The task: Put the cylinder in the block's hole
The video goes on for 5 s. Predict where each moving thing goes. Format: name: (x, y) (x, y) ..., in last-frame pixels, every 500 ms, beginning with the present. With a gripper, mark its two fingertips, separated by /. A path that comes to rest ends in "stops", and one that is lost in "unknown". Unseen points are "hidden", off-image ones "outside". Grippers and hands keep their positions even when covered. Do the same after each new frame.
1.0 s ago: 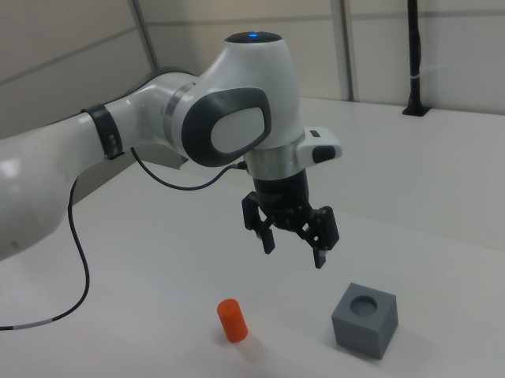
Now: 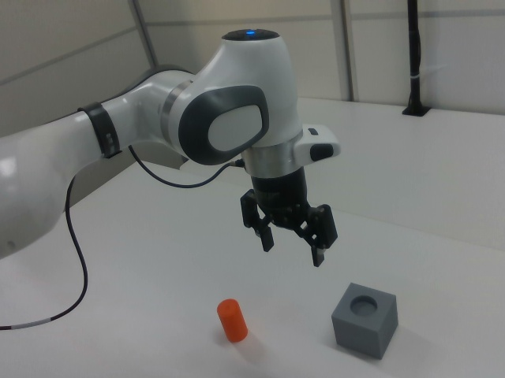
orange cylinder: (232, 321) (232, 321) (232, 321) (232, 321) (232, 321) (255, 313) (294, 299) (333, 286) (354, 285) (362, 293) (363, 296)
gripper: (317, 262)/(271, 249) (273, 268)/(227, 258) (239, 292)/(196, 289) (241, 310)/(200, 310) (248, 321)/(214, 323) (242, 315)/(221, 316) (281, 275)/(259, 274) (345, 278)/(321, 272) (365, 283)/(342, 277) (374, 294)/(350, 287) (375, 296)/(351, 290)

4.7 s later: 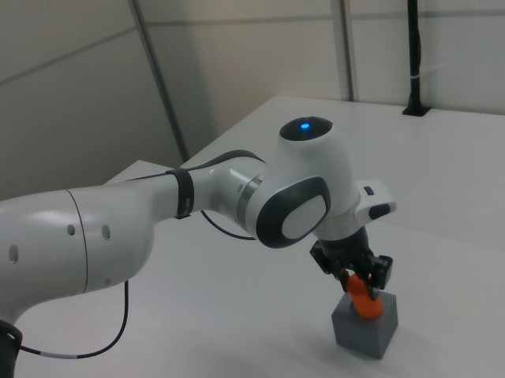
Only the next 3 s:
gripper: (375, 296)/(351, 289) (373, 295)/(349, 288) (370, 297)/(346, 291) (372, 294)/(339, 286) (343, 273)/(297, 261) (338, 273)/(292, 260) (338, 272)/(292, 260)

